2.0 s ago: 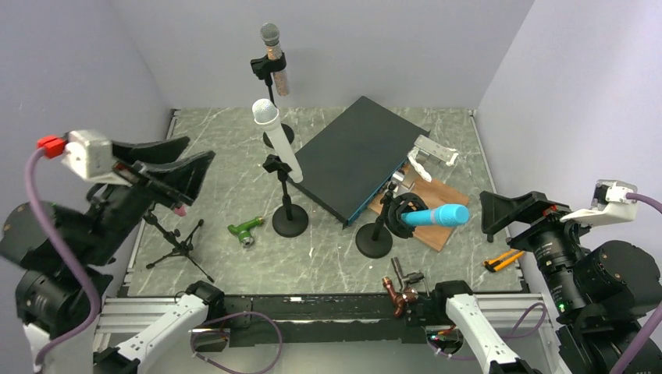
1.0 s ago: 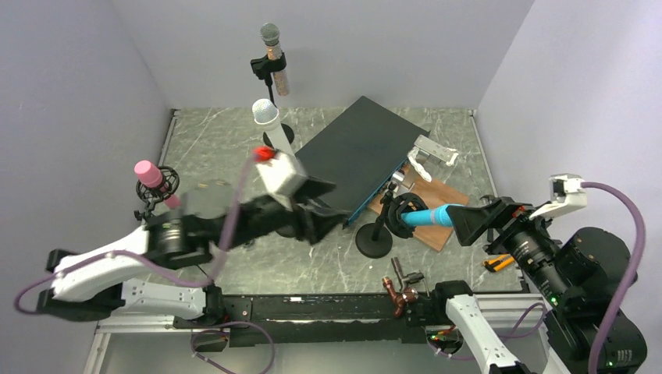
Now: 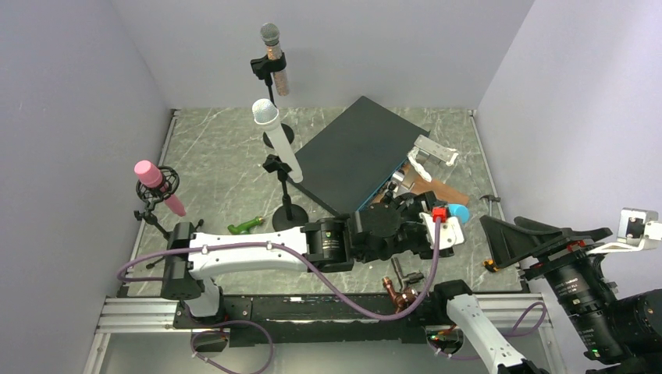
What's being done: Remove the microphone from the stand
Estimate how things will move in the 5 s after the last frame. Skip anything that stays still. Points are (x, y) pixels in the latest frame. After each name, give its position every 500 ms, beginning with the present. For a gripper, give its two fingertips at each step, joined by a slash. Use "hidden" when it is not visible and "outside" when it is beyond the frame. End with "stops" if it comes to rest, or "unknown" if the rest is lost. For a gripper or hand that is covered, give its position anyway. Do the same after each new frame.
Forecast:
blue microphone: (434, 216) (444, 211) (450, 197) (433, 174) (368, 210) (304, 246) (289, 251) (269, 235) (246, 202) (247, 174) (253, 177)
white microphone: (277, 139) (277, 139) (277, 139) (277, 139) (277, 139) (277, 139) (277, 139) (273, 142) (265, 146) (273, 140) (274, 139)
robot's left gripper: (448, 204)/(457, 233) (454, 204)/(460, 223) (463, 185)/(471, 206) (436, 141)/(450, 163) (314, 170)/(329, 178) (290, 225)/(302, 219) (265, 246)/(269, 232) (251, 214)/(262, 204) (235, 183)/(248, 178) (242, 152)/(254, 149) (250, 157)/(261, 153)
robot's right gripper: (485, 212)/(517, 214) (488, 212)/(519, 215) (488, 208)/(519, 213) (489, 206)/(520, 213) (470, 204)/(502, 212) (457, 203)/(488, 210) (458, 202)/(487, 211) (463, 198)/(491, 208) (460, 194)/(491, 204) (442, 180)/(475, 191) (434, 170)/(468, 179)

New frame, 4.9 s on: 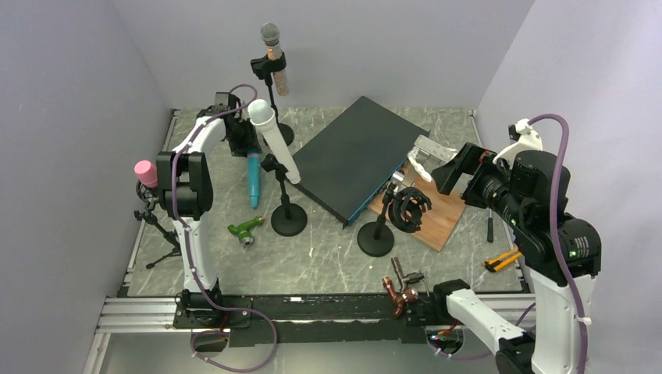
blue microphone: (253, 177) (252, 180) (250, 180) (245, 179) stops
robot's left gripper: (250, 156)/(261, 153) (246, 161)/(264, 156) (232, 145)/(258, 139) (182, 106)/(213, 92) (219, 194)/(242, 189) (242, 212)/(257, 214) (267, 209)/(284, 217) (344, 187)/(372, 204) (371, 184)/(392, 193) (381, 189)/(395, 194) (386, 197)/(395, 199)
robot's right gripper: (434, 170)/(468, 180) (431, 169)/(466, 176) (431, 172)/(466, 177) (426, 177)/(459, 182) (424, 193)/(456, 198) (414, 203)/(442, 212) (403, 196)/(422, 206) (403, 193)/(421, 204) (405, 198)/(417, 205) (401, 196)/(408, 199) (401, 202)/(405, 205)

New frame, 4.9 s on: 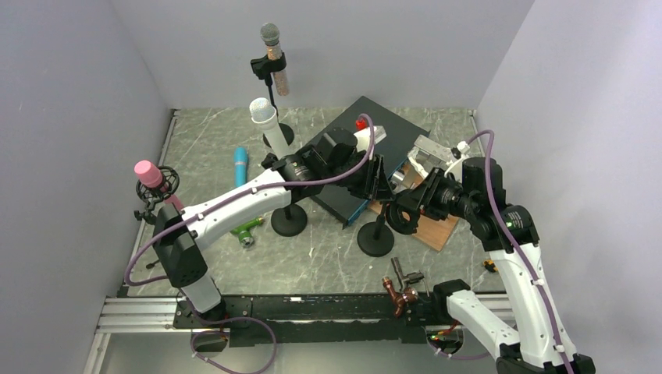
white microphone: (275, 138) (275, 138) (275, 138) (275, 138) (275, 138) (275, 138) (277, 138) (289, 132) (301, 126) stops
robot's left gripper: (385, 195)/(394, 198) (383, 210)/(391, 212) (369, 202)/(393, 211) (356, 152)/(377, 173) (263, 180)/(291, 200) (225, 201)/(258, 213) (230, 193)/(262, 202) (251, 173)/(274, 187) (269, 163)/(283, 184) (278, 147)/(289, 173) (286, 145)/(294, 172)
robot's right gripper: (400, 201)/(405, 203) (399, 216)/(404, 219) (399, 202)/(415, 208) (388, 179)/(409, 184) (325, 162)/(350, 158) (276, 155)/(307, 139) (271, 143)/(283, 136) (286, 133)/(294, 125) (289, 141)/(295, 133) stops

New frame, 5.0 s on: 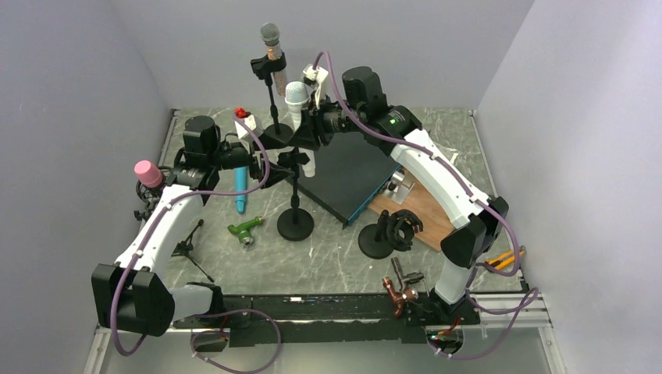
white microphone: (302, 127) (299, 132) (311, 119) (329, 98) (326, 102) (315, 98) (310, 98) (282, 87) (245, 126) (251, 161) (261, 171)
robot's left gripper: (286, 145)/(294, 172) (290, 158)/(292, 166) (285, 167)/(290, 177) (279, 172)/(293, 195) (262, 156)/(282, 179) (295, 127)/(314, 149) (307, 124)/(315, 132) (285, 119)/(295, 124) (230, 144)/(240, 145) (251, 176)/(259, 175) (250, 183)/(267, 181)
robot's right gripper: (288, 143)/(293, 136) (286, 146)/(292, 139) (298, 131)/(306, 124) (312, 107)/(321, 100) (308, 112)/(318, 106) (290, 106)/(297, 101) (286, 114)/(292, 109) (318, 108)/(345, 94) (375, 125)/(410, 108) (369, 129)/(404, 112) (348, 129)/(380, 111)

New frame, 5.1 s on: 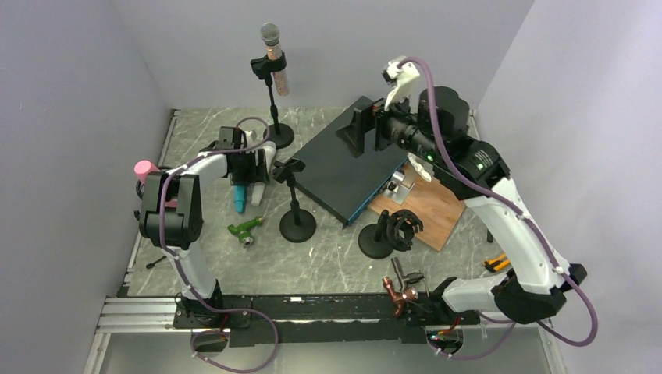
robot's left gripper: (250, 184)/(269, 182) (248, 154)/(271, 151) (264, 145)/(278, 151) (275, 158)/(284, 165) (277, 164)/(284, 168) (272, 162)/(279, 164) (282, 179)/(289, 180) (276, 167)/(287, 170) (277, 157)/(287, 159) (277, 163)/(286, 163) (278, 169)/(286, 169)
robot's right gripper: (337, 131)/(368, 114) (304, 146)/(329, 134) (292, 146)/(312, 137) (292, 160)/(308, 151) (288, 163)/(301, 156) (286, 161)/(293, 156) (288, 166)/(293, 162) (279, 155)/(294, 147) (287, 137)/(304, 134) (286, 158)/(299, 153) (285, 165)/(297, 161)

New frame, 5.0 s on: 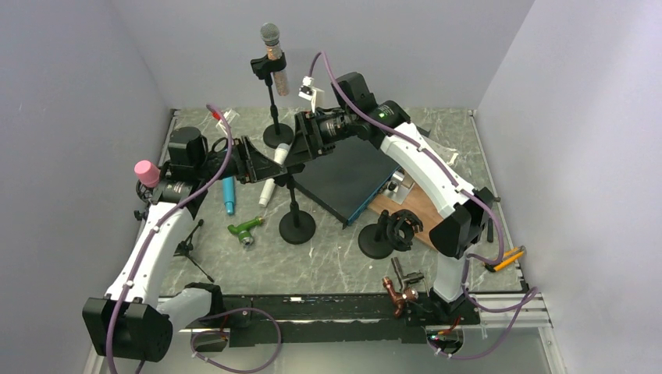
robot's left gripper: (278, 169)/(286, 169) (278, 170)/(286, 169) (279, 172)/(287, 172) (280, 183)/(287, 181) (279, 201)/(288, 198) (267, 152)/(283, 154) (249, 106)/(274, 110) (248, 52)/(274, 59) (246, 57)/(269, 69) (241, 64)/(262, 76) (251, 83)/(269, 94)
robot's right gripper: (285, 165)/(297, 161) (286, 167)/(296, 164) (287, 168)/(293, 166) (288, 179)/(294, 177) (293, 194)/(298, 191) (280, 168)/(298, 159) (310, 144)/(332, 134) (338, 144)/(363, 132) (328, 132)/(354, 123) (308, 102)/(335, 97) (315, 95)/(343, 90)

